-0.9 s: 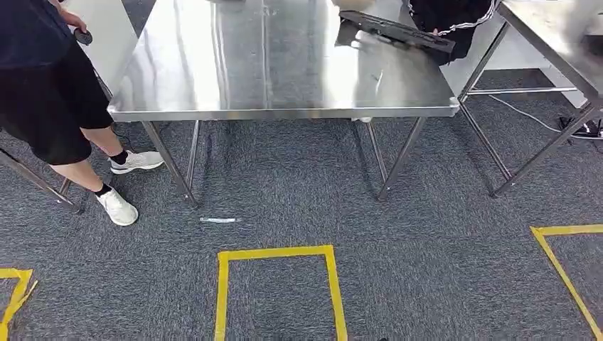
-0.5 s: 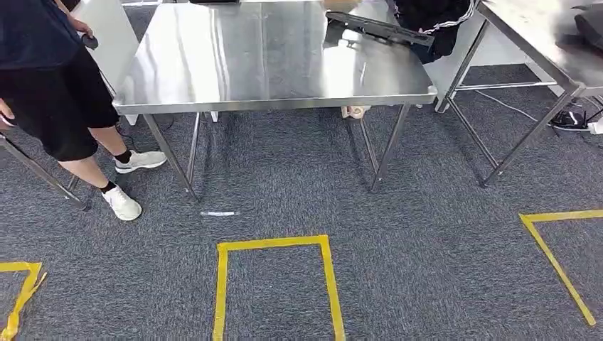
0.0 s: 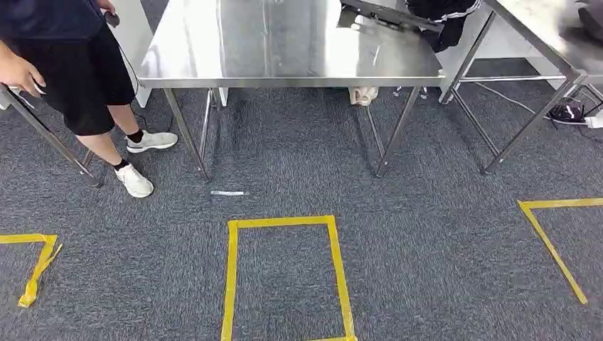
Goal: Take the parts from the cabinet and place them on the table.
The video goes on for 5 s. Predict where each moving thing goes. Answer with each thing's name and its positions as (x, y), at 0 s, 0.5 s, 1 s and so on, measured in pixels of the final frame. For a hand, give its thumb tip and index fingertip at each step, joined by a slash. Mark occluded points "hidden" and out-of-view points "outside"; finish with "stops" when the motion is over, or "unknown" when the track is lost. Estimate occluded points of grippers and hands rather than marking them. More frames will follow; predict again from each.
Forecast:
human hand on the left: (44, 85)/(40, 96) (48, 71)/(44, 82) (32, 68)/(30, 78) (3, 76)/(5, 86) outside outside outside outside outside outside outside
human hand on the right: (114, 14)/(115, 10) outside outside (62, 8)/(65, 6) outside outside outside outside outside outside outside

